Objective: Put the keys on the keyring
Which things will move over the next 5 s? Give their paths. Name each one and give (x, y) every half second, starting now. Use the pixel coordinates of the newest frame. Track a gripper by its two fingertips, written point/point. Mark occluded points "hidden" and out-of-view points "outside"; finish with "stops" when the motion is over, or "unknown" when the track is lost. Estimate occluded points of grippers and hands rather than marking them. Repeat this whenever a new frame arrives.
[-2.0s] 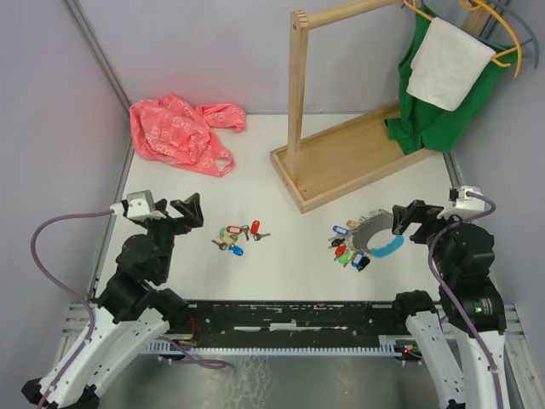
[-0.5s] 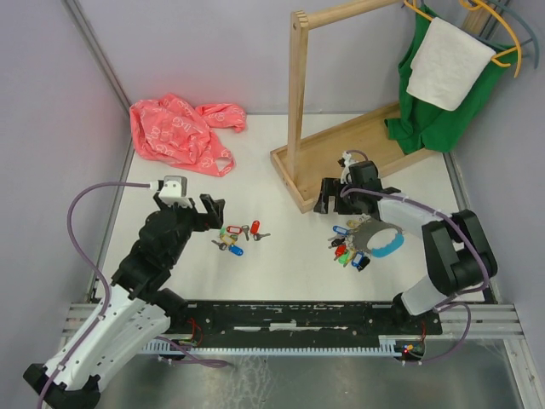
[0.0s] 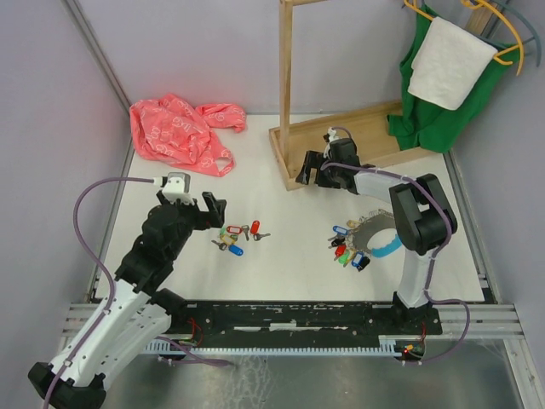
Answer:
large metal keyring with blue handle: (371, 238) (371, 238) (371, 238) (371, 238) (363, 235) (340, 226) (326, 218) (323, 215) (321, 218) (314, 223) (304, 228)
robot's left gripper: (195, 199)/(223, 200) (194, 198)/(221, 199) (196, 198)/(223, 199) (204, 200)/(230, 202) (221, 207)/(243, 207) (233, 212)/(253, 212) (255, 226)/(275, 228) (263, 233)/(283, 236) (267, 238)/(287, 242) (269, 243)/(286, 246) (268, 246)/(284, 249)
robot's right gripper: (301, 179)/(322, 182) (298, 157)/(320, 160) (316, 164)/(340, 168) (346, 201)/(374, 206) (350, 241)/(378, 246) (321, 230)/(347, 233) (292, 215)/(316, 216) (328, 192)/(352, 194) (329, 197)/(350, 199) (317, 232)/(337, 233) (311, 234)/(331, 232)

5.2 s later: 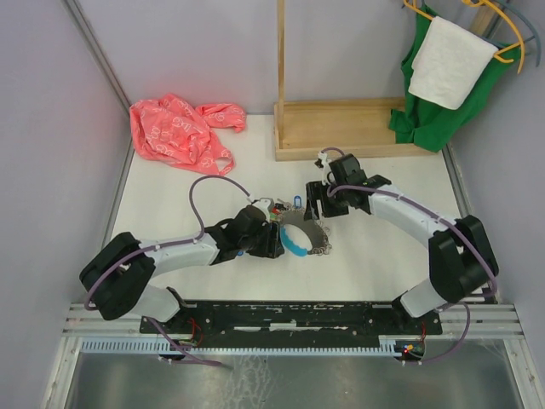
large metal keyring with blue handle: (301, 230) (301, 230) (303, 237) (305, 243) (306, 241) (306, 241) (305, 241) (305, 242) (305, 243) (304, 242) (300, 237)
robot's left gripper: (269, 248)/(283, 250) (270, 248)/(282, 250) (273, 242)/(285, 243) (279, 234)/(291, 236) (275, 225)/(293, 223) (292, 233)/(305, 220) (299, 231)/(309, 215) (301, 233)/(310, 215) (306, 232)/(314, 213) (306, 222)/(311, 209) (309, 219)/(313, 208)
robot's right gripper: (307, 219)/(325, 215) (300, 213)/(313, 210) (310, 225)/(315, 225) (317, 225)/(322, 225) (316, 222)/(321, 222) (315, 220)/(320, 220) (314, 220)/(319, 220) (313, 222)/(317, 222) (312, 221)/(316, 220) stops

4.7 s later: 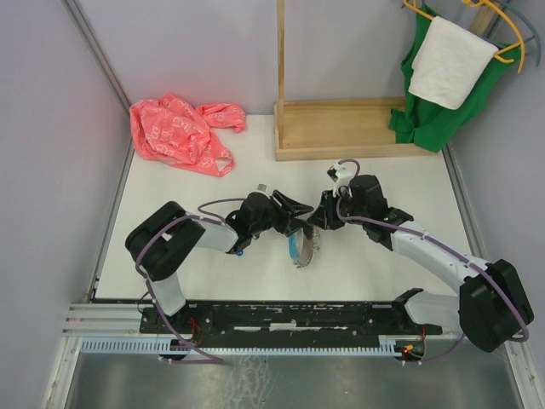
large metal keyring with blue handle: (303, 241) (299, 236) (295, 230) (289, 219) (284, 208) (281, 197) (274, 190) (270, 188) (269, 191) stops
robot's left gripper: (307, 220)/(312, 208) (308, 217)/(313, 207) (305, 209)/(310, 202) (301, 203)/(309, 205) (300, 191)/(309, 199) (299, 188)/(310, 198) (290, 176)/(304, 187) (283, 173)/(299, 181) stops
robot's right gripper: (309, 220)/(313, 218) (308, 220)/(314, 218) (313, 224)/(328, 218) (321, 214)/(340, 203) (319, 216)/(335, 200) (309, 222)/(319, 206) (303, 215)/(310, 201) (292, 216)/(297, 205) (284, 211)/(286, 205) (282, 212)/(285, 206) (284, 205)/(288, 199)

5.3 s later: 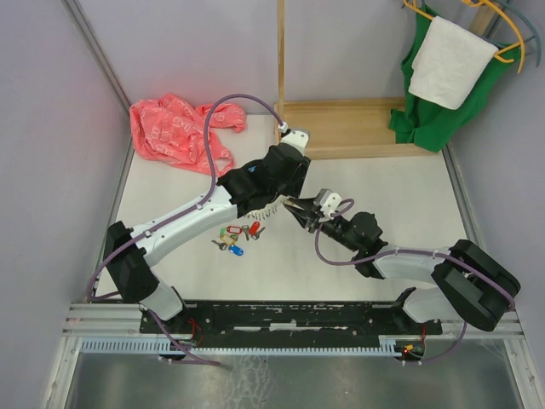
large metal keyring with blue handle: (267, 193) (267, 193) (267, 193) (267, 193) (267, 194) (267, 194) (267, 194) (267, 194) (273, 204) (281, 217) (305, 229)
robot's left gripper: (282, 174)/(299, 180) (282, 174)/(299, 180) (282, 174)/(299, 180) (281, 174)/(298, 179) (282, 174)/(299, 179) (282, 174)/(299, 179) (282, 174)/(299, 179) (282, 174)/(299, 179) (283, 175)/(300, 179) (292, 199)/(307, 199) (273, 204)/(289, 203)
robot's right gripper: (285, 204)/(289, 198) (285, 206)/(288, 201) (284, 206)/(287, 203) (285, 208)/(288, 203) (284, 212)/(287, 207) (281, 210)/(284, 206) (281, 208)/(284, 203) (282, 204)/(284, 202) (287, 203)/(287, 203) (299, 218)/(299, 218) (310, 218)/(310, 218)

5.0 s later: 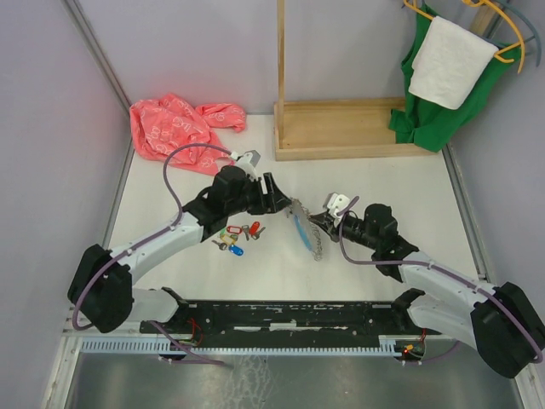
key with red tag: (256, 230) (256, 230) hidden hidden hidden (256, 230) (256, 230) (256, 229) (254, 233) (252, 243) (260, 244)
robot's left gripper: (274, 203)/(290, 202) (265, 217)/(280, 220) (283, 227)/(293, 232) (276, 229)/(287, 233) (253, 230)/(262, 230) (243, 235)/(250, 234) (248, 233)/(252, 232) (251, 231)/(251, 231) (247, 233)/(247, 233) (249, 246)/(249, 246) (260, 248)/(265, 247)
robot's right gripper: (310, 218)/(310, 218) (308, 221)/(308, 221) (303, 223)/(303, 223) (299, 226)/(299, 226) (300, 230)/(300, 230) stops

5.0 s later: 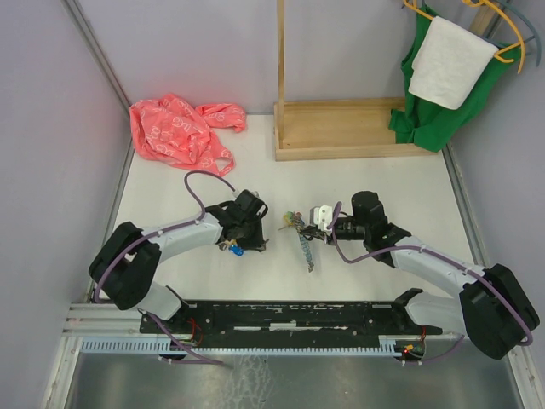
key with red tag: (260, 245) (259, 244) (257, 246) (260, 253) (263, 255) stops
robot's left gripper: (261, 248)/(263, 247) (261, 236)/(265, 235) (259, 240)/(261, 240) (252, 253)/(254, 253) (256, 259)/(260, 259) (252, 243)/(262, 248) (260, 243)/(267, 251) (259, 246)/(263, 254) (262, 250)/(264, 257) (264, 252)/(266, 256) (268, 245)/(269, 251)

